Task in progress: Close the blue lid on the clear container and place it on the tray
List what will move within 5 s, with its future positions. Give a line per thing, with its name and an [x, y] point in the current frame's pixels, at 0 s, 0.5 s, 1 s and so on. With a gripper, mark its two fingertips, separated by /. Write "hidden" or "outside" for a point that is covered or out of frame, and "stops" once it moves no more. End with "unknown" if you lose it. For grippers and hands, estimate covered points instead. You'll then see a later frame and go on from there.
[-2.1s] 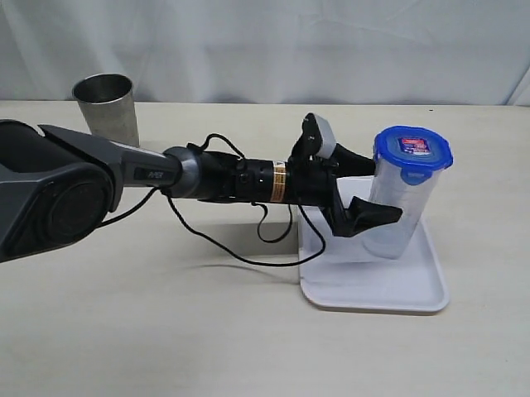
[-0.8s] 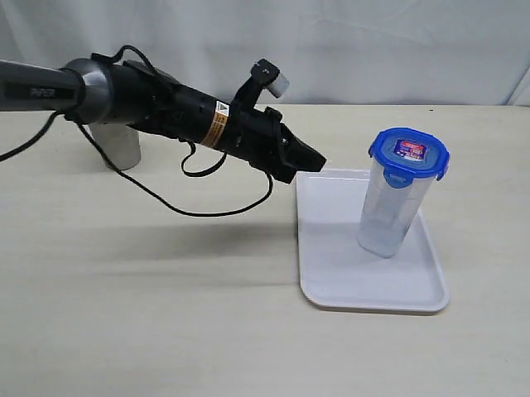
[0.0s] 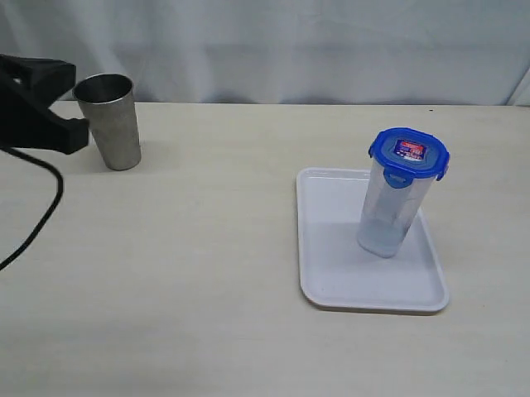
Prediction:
robot's left gripper: [65, 73]/[65, 73] outside outside outside outside outside outside outside outside outside outside

